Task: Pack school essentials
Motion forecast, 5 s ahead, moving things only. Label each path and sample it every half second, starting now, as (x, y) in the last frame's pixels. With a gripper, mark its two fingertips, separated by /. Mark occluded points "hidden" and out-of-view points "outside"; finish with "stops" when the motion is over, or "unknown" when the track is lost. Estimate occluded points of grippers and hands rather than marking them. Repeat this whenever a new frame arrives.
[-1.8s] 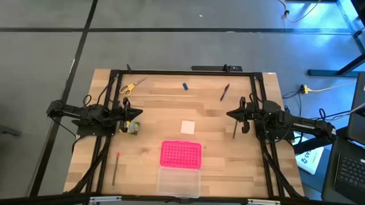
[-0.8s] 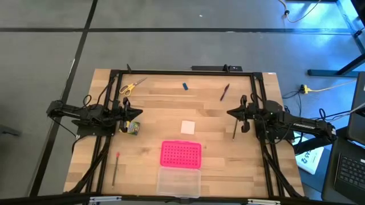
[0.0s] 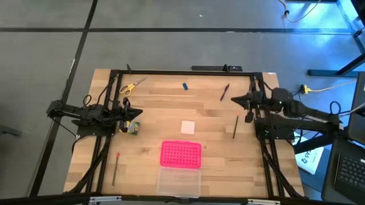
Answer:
robot's left gripper: (143, 112)/(143, 112) (143, 112)/(143, 112) (139, 105)/(139, 105) (154, 104)/(154, 104) (157, 102)/(157, 102) stops
robot's right gripper: (231, 98)/(231, 98) (228, 99)/(228, 99) (230, 100)/(230, 100) (238, 101)/(238, 101) (241, 107)/(242, 107) (237, 109)/(242, 108) (235, 105)/(242, 105) (234, 111)/(240, 112) (234, 113)/(241, 114) (236, 114)/(242, 116) (237, 115)/(242, 116)

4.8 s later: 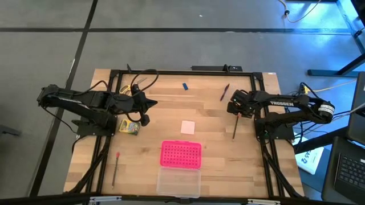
black pencil with orange eraser cap: (236, 126) (237, 126) (239, 126) (237, 123) (233, 120) (226, 117) (217, 117) (210, 118) (209, 120) stops
robot's left gripper: (157, 102)/(157, 102) (157, 102)/(157, 102) (157, 102)/(157, 102) (157, 102)/(157, 102) (157, 103)/(157, 103) (157, 103)/(157, 103) (157, 104)/(157, 104) (157, 108)/(157, 108) (159, 130)/(159, 130) (153, 149)/(153, 149) (155, 173)/(155, 173)
robot's right gripper: (236, 114)/(242, 116) (239, 115)/(242, 116) (240, 115)/(241, 116) (237, 112)/(238, 112) (230, 107)/(231, 107) (219, 103)/(221, 102) (210, 104)/(211, 103) (203, 106)/(204, 105) (202, 109)/(203, 108) stops

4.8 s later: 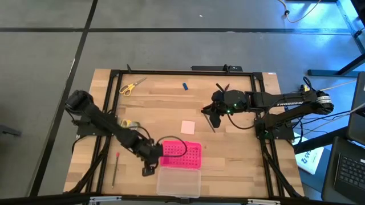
black pencil with orange eraser cap: (209, 121) (209, 121) (209, 121) (209, 125) (206, 135) (200, 153) (198, 162) (197, 164) (193, 177) (190, 184) (190, 183)
clear pencil box with pink lid: (180, 169) (181, 169) (188, 167) (190, 167) (190, 167) (190, 167) (191, 167) stops
robot's left gripper: (155, 165)/(155, 165) (158, 176)/(158, 176) (167, 175)/(167, 175) (166, 176)/(166, 176) (165, 171)/(165, 171) (158, 162)/(158, 162) (154, 160)/(154, 160) stops
robot's right gripper: (201, 111)/(202, 110) (201, 111)/(202, 110) (201, 111)/(201, 110) (201, 115)/(201, 113) (201, 129)/(201, 127) (189, 150)/(188, 148) (188, 161)/(188, 160) (188, 162)/(188, 160) (188, 163)/(188, 160) (191, 168)/(190, 165) (202, 186)/(200, 182)

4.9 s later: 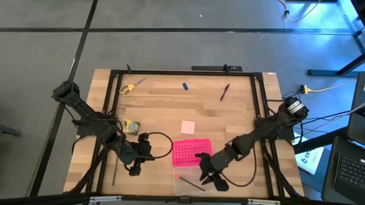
robot's left gripper: (154, 160)/(154, 160) (154, 160)/(154, 160) (154, 160)/(154, 160) (153, 162)/(153, 162) (153, 161)/(153, 161) (154, 160)/(154, 160) (154, 159)/(154, 159) (154, 159)/(154, 159) (154, 159)/(154, 159) (157, 148)/(157, 148) (158, 139)/(158, 139)
robot's right gripper: (202, 184)/(200, 180) (195, 190)/(194, 186) (191, 193)/(190, 190) (192, 193)/(191, 190) (193, 194)/(193, 190) (195, 192)/(195, 189) (195, 193)/(195, 189) (195, 188)/(194, 185) (195, 185)/(195, 185) (200, 157)/(200, 157) (215, 118)/(215, 118)

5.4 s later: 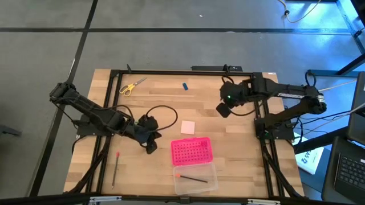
robot's left gripper: (161, 136)/(161, 136) (157, 133)/(157, 133) (151, 133)/(152, 134) (137, 137)/(141, 136) (138, 134)/(142, 133) (135, 131)/(139, 129) (135, 131)/(139, 128) (136, 130)/(140, 127) (136, 130)/(140, 128) (135, 129)/(139, 124) (132, 131)/(139, 121)
robot's right gripper: (224, 102)/(224, 102) (223, 101)/(223, 100) (220, 101)/(220, 101) (216, 104)/(216, 104) (204, 108)/(204, 108) (198, 107)/(198, 107) (195, 106)/(195, 106) stops

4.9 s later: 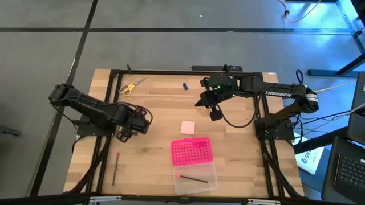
robot's left gripper: (133, 131)/(140, 122) (130, 132)/(135, 119) stops

